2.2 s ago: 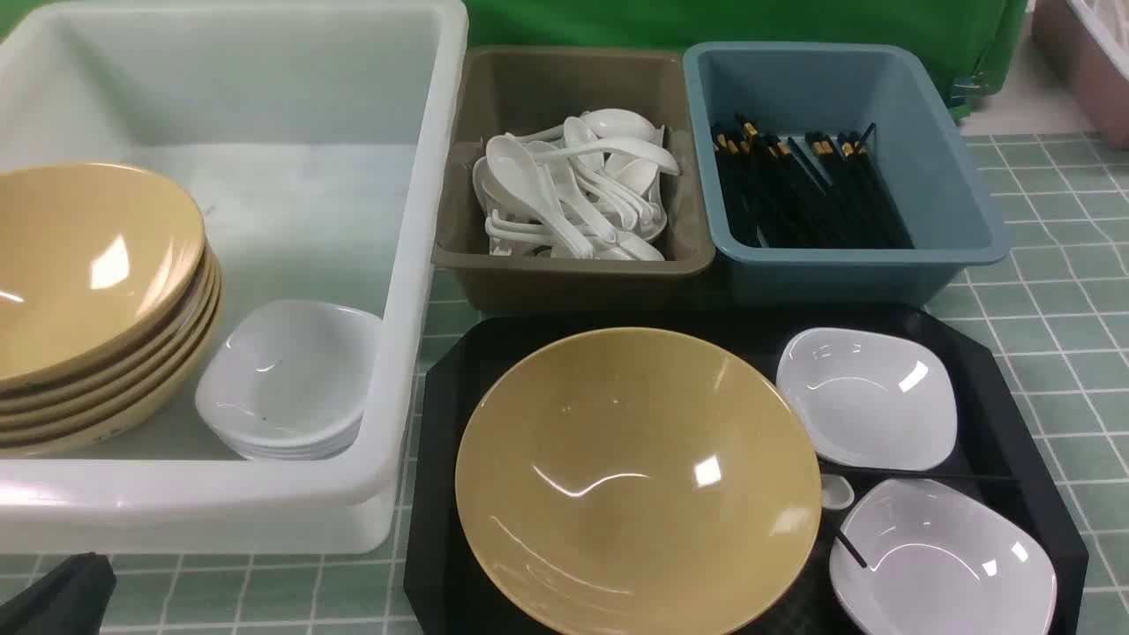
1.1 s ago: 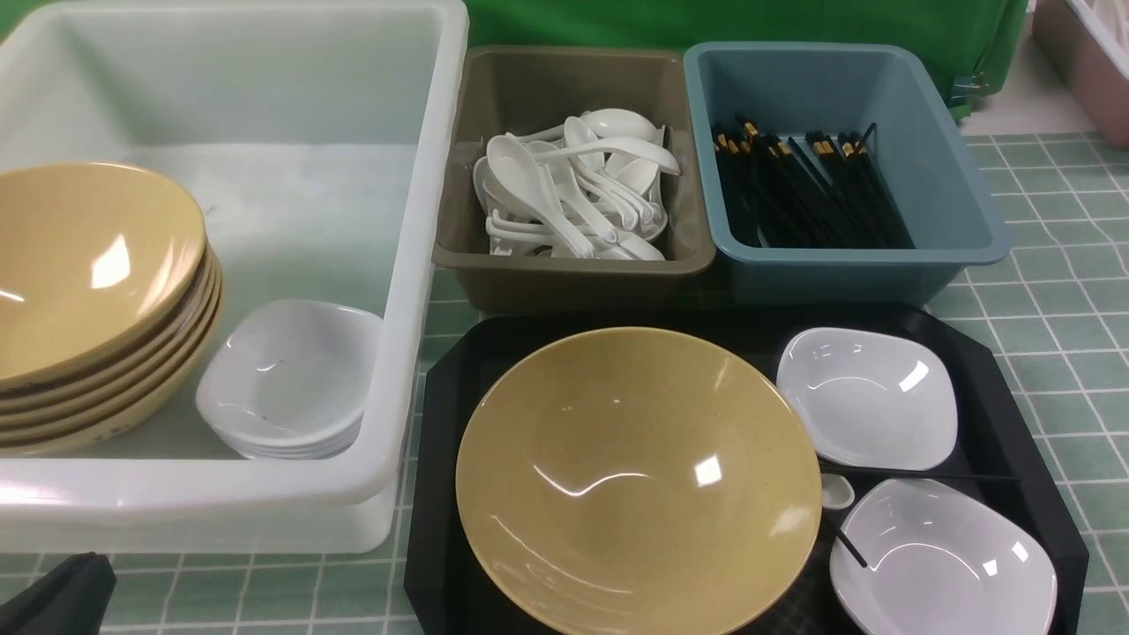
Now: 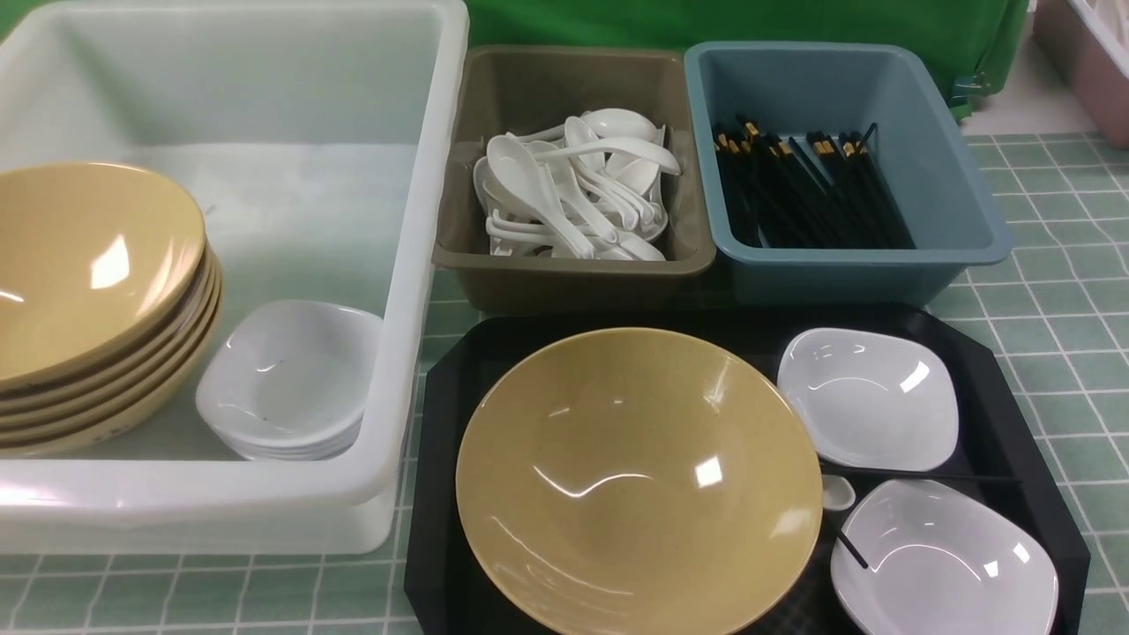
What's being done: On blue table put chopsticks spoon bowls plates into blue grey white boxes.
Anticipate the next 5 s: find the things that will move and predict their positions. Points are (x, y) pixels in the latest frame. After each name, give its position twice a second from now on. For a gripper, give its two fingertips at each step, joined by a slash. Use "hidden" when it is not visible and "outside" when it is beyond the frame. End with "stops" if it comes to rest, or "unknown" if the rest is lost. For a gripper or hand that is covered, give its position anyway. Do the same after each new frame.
large yellow bowl: (639, 482) (639, 482) (639, 482) (639, 482) (639, 482) (632, 468) (434, 300) (99, 127) (33, 240) (39, 256) (42, 258)
robot's left gripper: outside outside (308, 306)/(309, 306) (531, 308)/(532, 309) (527, 312)/(573, 354) (549, 387)/(573, 414) (482, 174)/(483, 175) outside outside outside (63, 116)/(69, 117)
robot's right gripper: outside outside (1090, 566)/(1096, 564) (948, 597)/(952, 593) (947, 597)/(952, 592) (947, 606)/(953, 600) (946, 608)/(953, 600) (946, 595)/(953, 588) (945, 590)/(954, 581) (944, 589)/(954, 578) (970, 483)/(1009, 450)

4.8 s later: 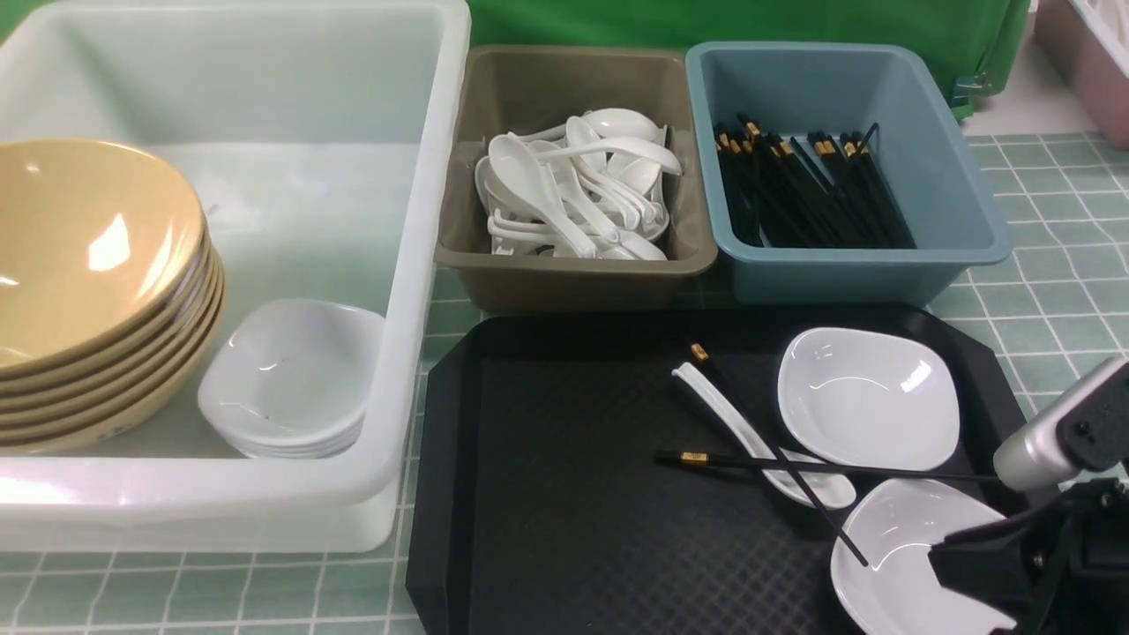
small white square dish: (944, 563) (944, 563) (926, 568) (958, 514) (665, 269) (348, 235) (284, 321) (311, 346) (295, 364) stops
robot's left gripper: outside (138, 352)/(138, 352) (72, 429)/(73, 429) (41, 429)/(41, 430) (19, 403)/(20, 404) outside outside outside outside outside outside
robot's right gripper: (941, 558)/(958, 543) (969, 500)/(1014, 456) (951, 575)/(988, 541) (1017, 551)/(1026, 543) (783, 119)/(792, 116) (375, 237)/(384, 233) (347, 286)/(357, 281) (306, 295)/(365, 269) (377, 133)/(425, 106) (857, 294)/(881, 277) (888, 389)/(933, 367)

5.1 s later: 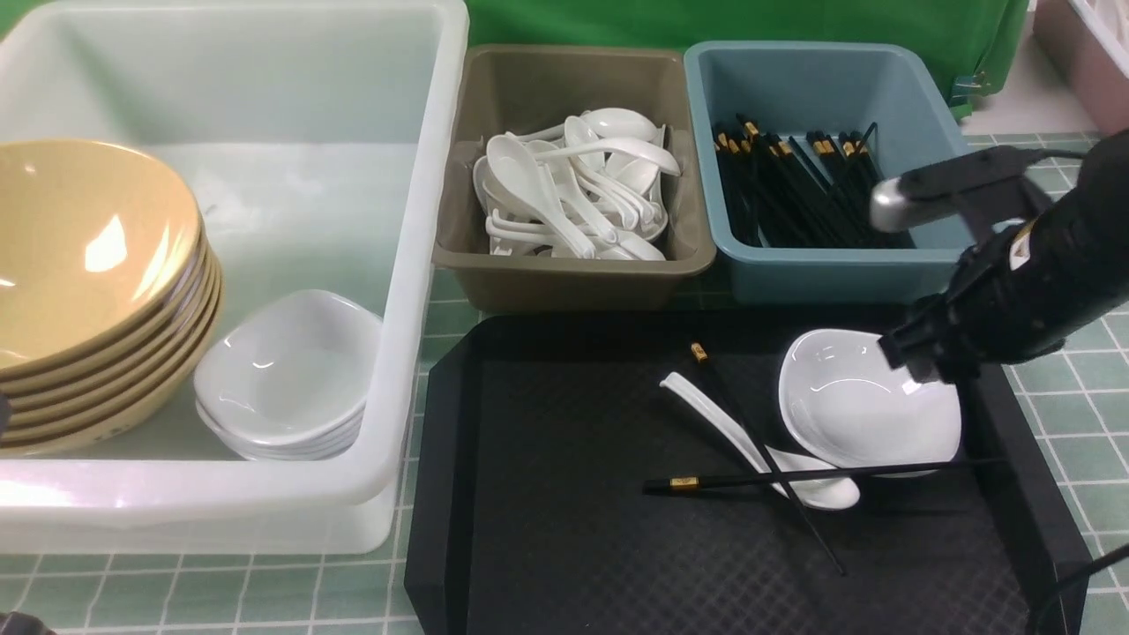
small white square dish: (868, 399) (873, 400) (887, 404) (869, 400) (846, 404) (833, 407) (664, 372) (455, 327) (293, 302) (309, 348) (288, 363)
white soup spoon: (764, 450) (764, 450) (764, 450) (762, 453) (759, 457) (757, 460) (746, 475) (734, 493) (723, 508) stops
black chopstick with gold band: (767, 455) (767, 455) (767, 455) (767, 455) (766, 454) (764, 452) (750, 462) (732, 475) (718, 485) stops
black chopstick with gold band: (824, 473) (824, 473) (824, 473) (823, 482) (819, 496) (813, 513) (789, 541) (760, 572) (737, 596) stops
robot's left gripper: outside outside outside outside outside (58, 463)/(59, 463) (239, 492)/(240, 492) (208, 432)/(209, 433) (72, 440)/(74, 440) (68, 438)/(69, 438) (110, 457)/(111, 457)
robot's right gripper: (906, 371)/(954, 355) (870, 418)/(927, 417) (886, 349)/(943, 342) (857, 405)/(909, 396) (813, 398)/(863, 386) (866, 415)/(914, 406) (895, 361)/(905, 359) (582, 109)/(592, 105) (340, 272)/(349, 264) (364, 267)/(412, 216) (904, 153)/(959, 116)

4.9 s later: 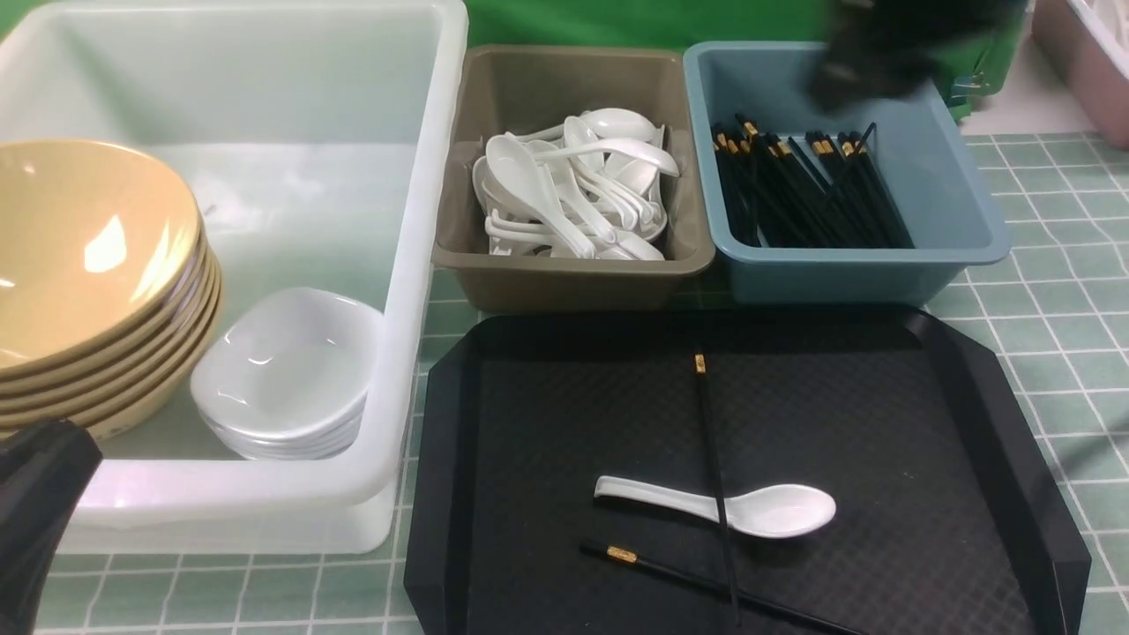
white soup spoon: (723, 508) (723, 508) (723, 508) (723, 508) (776, 506) (843, 503) (873, 473) (758, 304) (660, 100) (619, 183) (619, 183)
black chopstick with gold band: (718, 485) (718, 485) (718, 485) (718, 485) (732, 483) (750, 480) (764, 478) stops
robot's left gripper: (80, 443)/(81, 443) (388, 420)/(389, 420) (637, 511)/(638, 513) (633, 479)/(639, 534) (624, 491)/(624, 502) (615, 467)/(614, 478) (774, 552)/(778, 564) (671, 324)/(679, 331) (604, 169)/(617, 176) (551, 51)/(561, 55) (370, 345)/(371, 345)
robot's right gripper: (835, 105)/(891, 63) (1044, 502)/(1077, 471) (1020, 490)/(1030, 482) (1011, 478)/(1022, 471) (1008, 478)/(1020, 470) (1001, 467)/(1015, 458) (1001, 469)/(1017, 458) (1026, 423)/(1044, 411) (1029, 431)/(1049, 419) (1020, 468)/(1040, 456) (898, 523)/(921, 508)

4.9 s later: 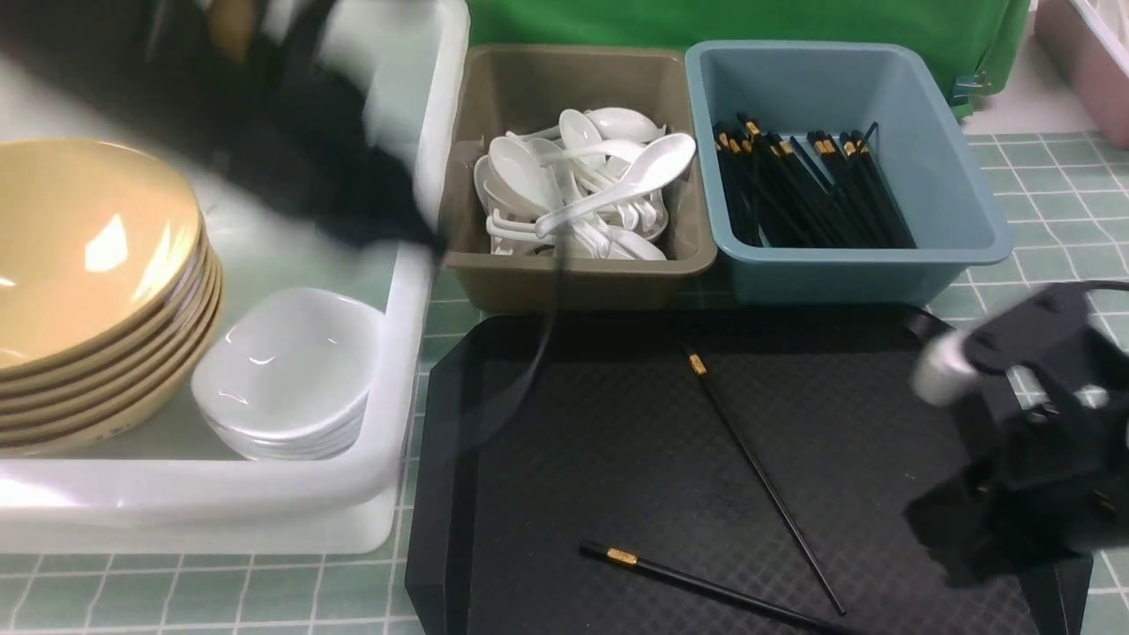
black chopstick with gold band: (764, 478) (764, 478) (775, 469) (794, 454) (813, 439) (801, 453) (790, 247) (796, 116) (796, 137) (794, 187) (794, 187)
robot's left gripper: (419, 230)/(419, 231) (252, 539)/(253, 539) (240, 481)/(241, 481) (241, 476)/(241, 477) (243, 476)/(244, 476) (248, 478)/(249, 479) (249, 479)/(250, 479) (249, 467)/(250, 467) stops
robot's right gripper: (921, 523)/(940, 510) (778, 513)/(811, 486) (762, 490)/(768, 485) (780, 253)/(784, 249) (797, 425)/(818, 400) (796, 457)/(801, 450) (767, 330)/(771, 324) (805, 92)/(812, 90) (832, 116)/(863, 96) (766, 360)/(775, 345) (684, 586)/(696, 538)

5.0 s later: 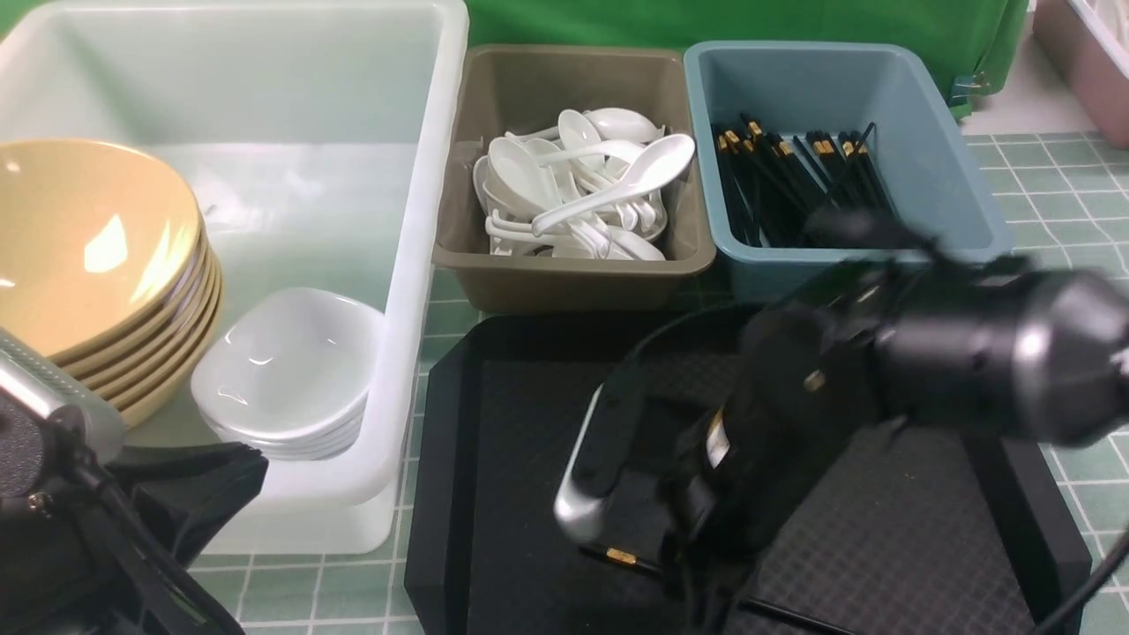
black chopstick with gold band: (737, 596) (736, 607) (674, 292) (799, 109) (785, 187) stops
robot's left gripper: (249, 469)/(250, 469) (249, 479)/(250, 479) (249, 475)/(250, 476) (249, 466)/(250, 467) (248, 445)/(249, 446) (248, 445)/(249, 445) (250, 462)/(251, 462) (250, 471)/(251, 472) (250, 471)/(251, 472) (250, 471)/(251, 472) (223, 491)/(224, 492)
robot's right gripper: (684, 586)/(696, 538) (667, 592)/(670, 580) (599, 96)/(607, 82) (796, 137)/(822, 133) outside outside outside outside outside stops

